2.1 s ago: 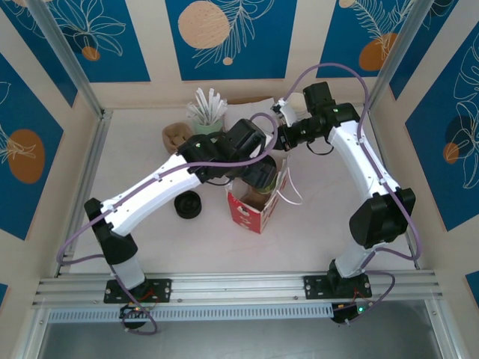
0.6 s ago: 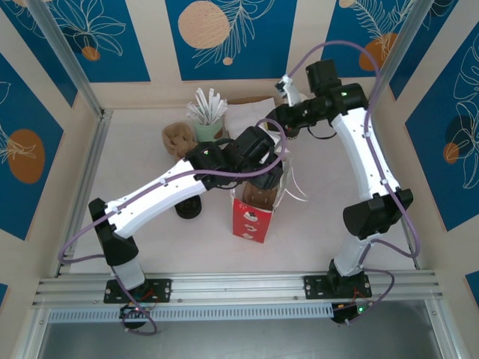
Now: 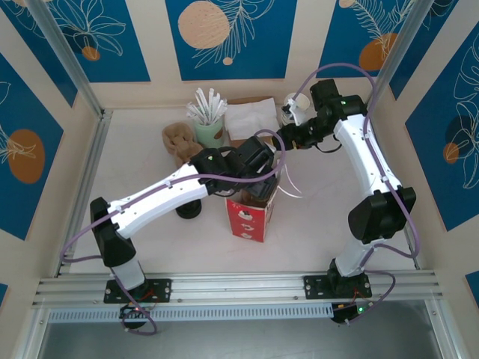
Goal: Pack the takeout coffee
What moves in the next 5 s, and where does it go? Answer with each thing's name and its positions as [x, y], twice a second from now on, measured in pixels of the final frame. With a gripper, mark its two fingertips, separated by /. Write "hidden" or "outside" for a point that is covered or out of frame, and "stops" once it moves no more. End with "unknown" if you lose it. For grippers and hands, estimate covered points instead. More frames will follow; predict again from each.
red paper bag: [253, 198] [253, 196] [251, 195] [244, 194] [241, 195] [238, 203] [240, 204] [240, 203] [241, 199] [243, 195] [243, 192]
green coffee cup with black lid: [260, 184] [260, 183] [258, 181] [252, 176] [248, 178] [250, 184] [253, 187] [253, 188] [252, 190] stops
brown pulp cup carrier: [254, 197] [254, 196] [252, 196] [245, 198] [241, 201] [242, 207] [243, 210] [243, 210] [242, 208] [241, 206] [241, 204]
robot's left gripper: [249, 173]/[268, 184] [245, 169]/[264, 180] [242, 168]/[261, 178] [235, 167]/[255, 177] [233, 167]/[253, 178] [238, 172]/[257, 184] [242, 176]/[260, 188] [240, 174]/[258, 187] [237, 176]/[255, 189] [234, 181]/[251, 194] [238, 179]/[256, 192]
robot's right gripper: [273, 147]/[283, 146] [263, 149]/[274, 144] [258, 146]/[260, 145] [255, 149]/[256, 149] [253, 150]/[254, 150] [249, 155]/[249, 155] [250, 159]/[250, 159] [251, 159]/[251, 159] [253, 157]/[254, 157] [257, 154]/[258, 154] [259, 158]/[259, 158]

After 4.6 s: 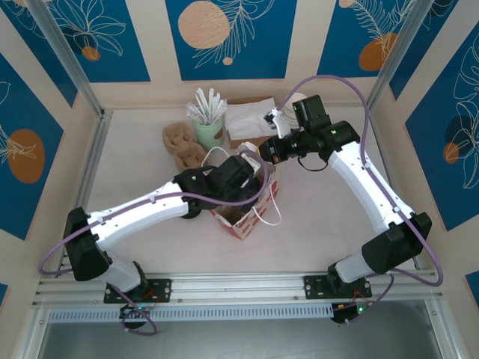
green coffee cup with black lid: [250, 192] [250, 191] [250, 190] [251, 189] [251, 189] hidden hidden hidden hidden [243, 185] [247, 181]
brown pulp cup carrier: [241, 206] [241, 204] [241, 203] [241, 201] [241, 201] [241, 201] hidden hidden hidden hidden [242, 191]
robot's left gripper: [234, 181]/[252, 194] [239, 179]/[256, 192] [239, 175]/[256, 188] [237, 173]/[254, 186] [237, 172]/[254, 186] [238, 174]/[256, 187] [237, 175]/[254, 187] [234, 175]/[252, 186] [233, 174]/[251, 184] [235, 172]/[254, 180] [239, 169]/[257, 175]
robot's right gripper: [258, 154]/[258, 154] [259, 159]/[259, 158] [257, 155]/[258, 155] [255, 155]/[255, 155] [254, 155]/[255, 155] [254, 155]/[254, 154] [252, 156]/[253, 155] [250, 156]/[255, 153] [271, 133]/[279, 131] [286, 151]/[296, 151] [289, 165]/[298, 165]

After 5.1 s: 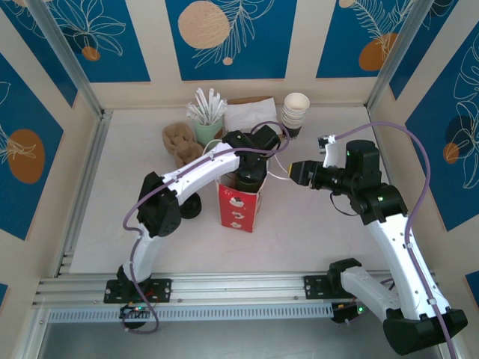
robot's left gripper: [239, 169]/[257, 175] [239, 170]/[257, 176] [238, 168]/[260, 175] [236, 169]/[260, 175] [237, 169]/[260, 175] [235, 168]/[260, 173] [238, 165]/[263, 169] [244, 148]/[268, 151] [230, 123]/[256, 124] [185, 90]/[212, 85] [170, 82]/[195, 78]
robot's right gripper: [289, 167]/[299, 168] [286, 168]/[296, 169] [282, 161]/[292, 162] [273, 156]/[287, 160] [274, 161]/[288, 165] [283, 164]/[295, 166] [285, 162]/[298, 164] [284, 156]/[297, 158] [296, 135]/[309, 138] [312, 120]/[324, 128] [294, 97]/[305, 104]

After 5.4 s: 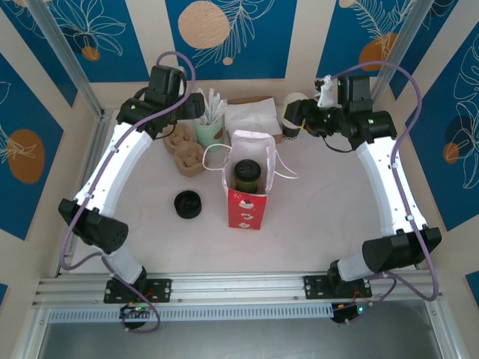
thin wrapped straw: [204, 114] hidden hidden hidden hidden hidden [211, 148] [212, 169] [211, 173] stops
robot's left gripper: [176, 105]/[197, 103] [191, 113]/[206, 113] [200, 120]/[210, 121] [201, 120]/[209, 120] [201, 120]/[206, 121] [201, 112]/[204, 112] [183, 86]/[186, 87] [187, 110]/[196, 111] [189, 134]/[200, 135] [191, 120]/[200, 119] [191, 118]/[201, 117]
robot's right gripper: [284, 114]/[294, 120] [294, 129]/[304, 133] [300, 127]/[310, 130] [305, 126]/[316, 130] stops

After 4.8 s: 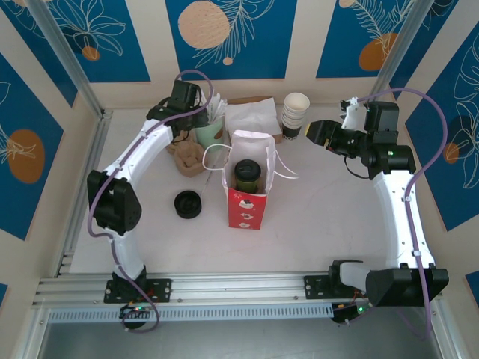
white wrapped straw: hidden hidden [202, 115] [202, 115] [202, 115] [201, 115] [200, 114] [197, 110] [202, 114] [222, 139] [242, 163]
robot's left gripper: [192, 117]/[201, 116] [191, 117]/[200, 116] [188, 116]/[195, 115] [192, 116]/[197, 116] [190, 114]/[196, 113] [191, 120]/[195, 119] [192, 118]/[193, 118] [185, 93]/[186, 93] [186, 77]/[186, 77] [214, 113]/[214, 113] [228, 159]/[231, 161]

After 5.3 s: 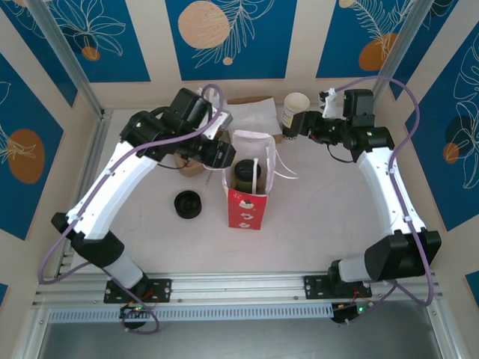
red paper bag: [249, 180] [249, 180] [249, 180] [246, 180] [236, 179] [226, 178] [222, 178] stops
green coffee cup with black lid: [247, 176] [247, 176] [247, 176] [245, 176] [236, 175] [225, 174] [221, 175] stops
brown pulp cup carrier: [247, 188] [247, 188] [247, 188] [245, 188] [237, 188] [225, 187] [222, 187] stops
white wrapped straw: [254, 177] [257, 178] [260, 178] [260, 178] [251, 176] [240, 174] [235, 175] stops
robot's left gripper: [217, 152]/[231, 158] [225, 147]/[238, 150] [227, 151]/[236, 152] [225, 152]/[226, 153] [216, 152]/[216, 152] [203, 152]/[203, 152] [192, 149]/[204, 151] [180, 139]/[197, 141] [177, 140]/[195, 143] [172, 146]/[189, 149] [170, 146]/[187, 149]
robot's right gripper: [290, 123]/[299, 127] [282, 113]/[292, 116] [282, 113]/[291, 116] [281, 114]/[290, 117] [276, 116]/[284, 119] [263, 113]/[271, 116] [253, 119]/[263, 121] [248, 115]/[261, 115] [244, 121]/[261, 119] [246, 126]/[263, 122] [250, 125]/[258, 123]

